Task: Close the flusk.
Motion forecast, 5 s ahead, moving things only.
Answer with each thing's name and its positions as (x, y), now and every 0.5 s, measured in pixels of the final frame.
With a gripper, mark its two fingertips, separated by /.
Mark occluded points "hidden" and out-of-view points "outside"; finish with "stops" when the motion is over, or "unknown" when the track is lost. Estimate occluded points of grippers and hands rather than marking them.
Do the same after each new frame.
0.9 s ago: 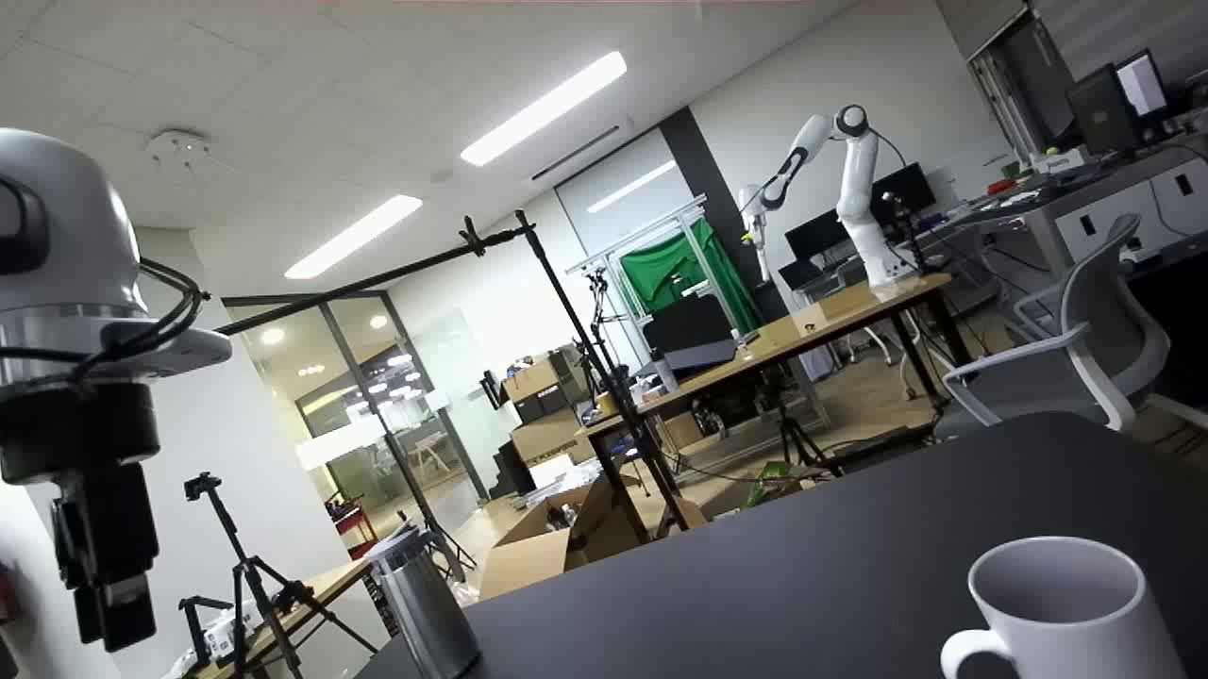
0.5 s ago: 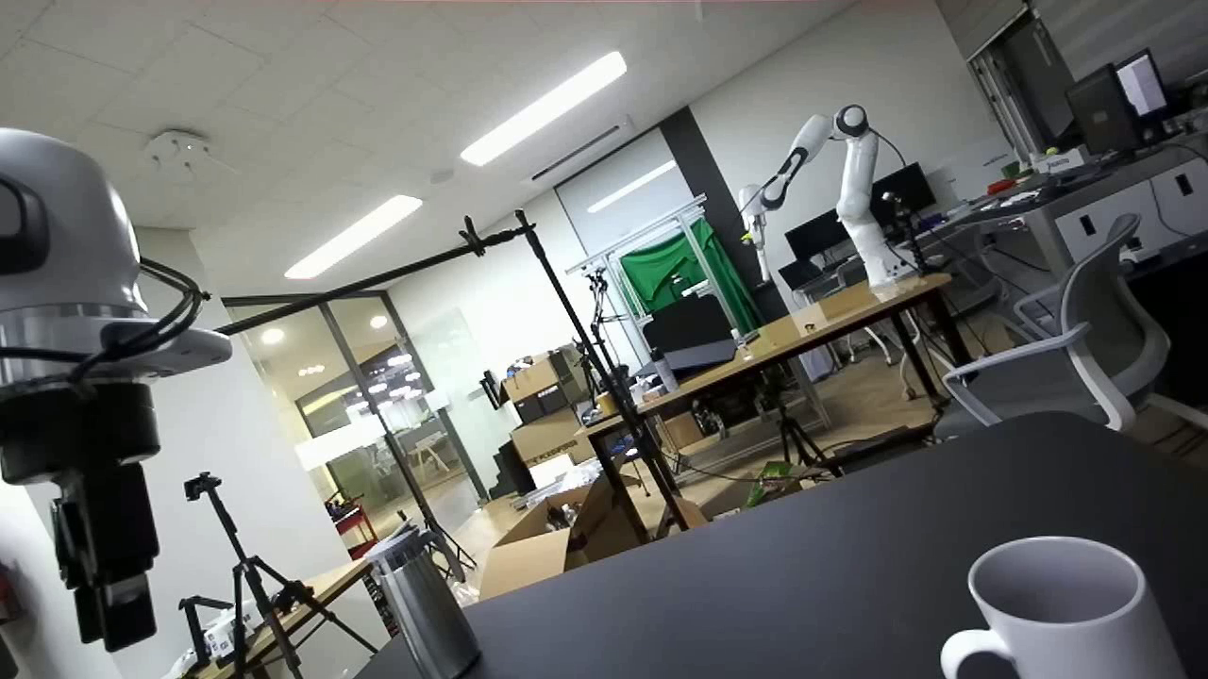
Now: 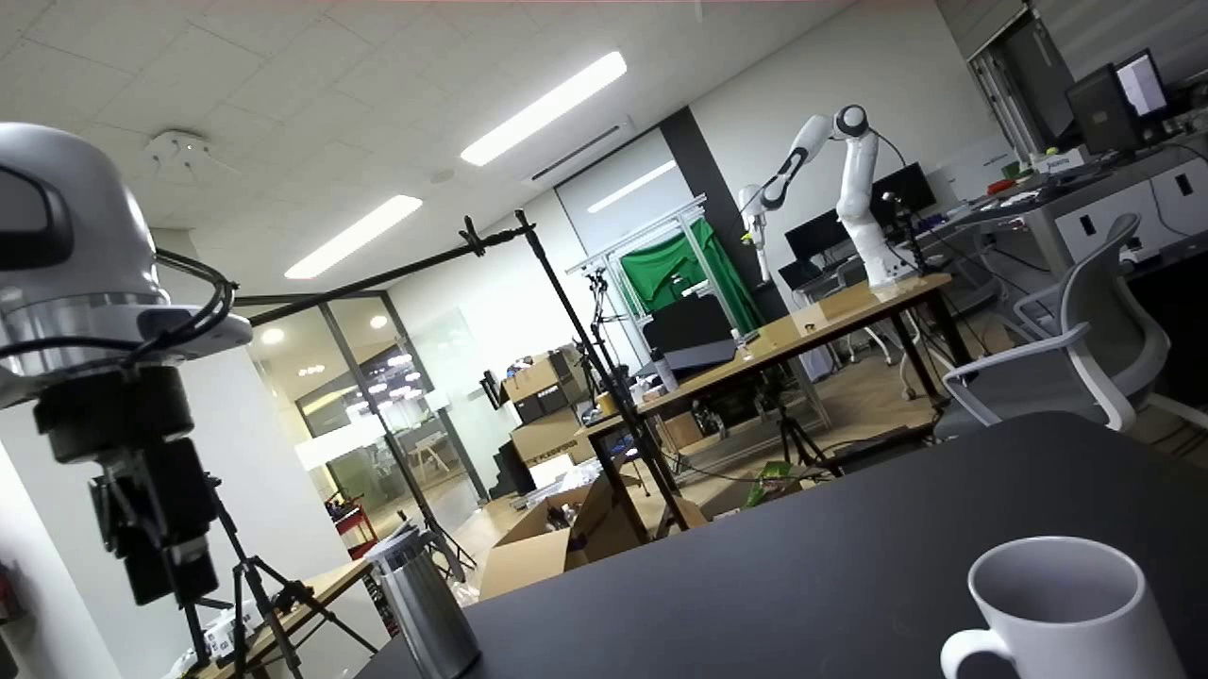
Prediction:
black robot gripper: (198, 596)/(155, 598) (292, 546)/(265, 548) (385, 496)/(376, 498) (385, 494)/(376, 496) (385, 493)/(377, 494) (392, 499)/(385, 501) (399, 507)/(393, 509) (407, 514)/(401, 516) (417, 520)/(411, 522) (417, 515)/(411, 517) (412, 495)/(394, 501)

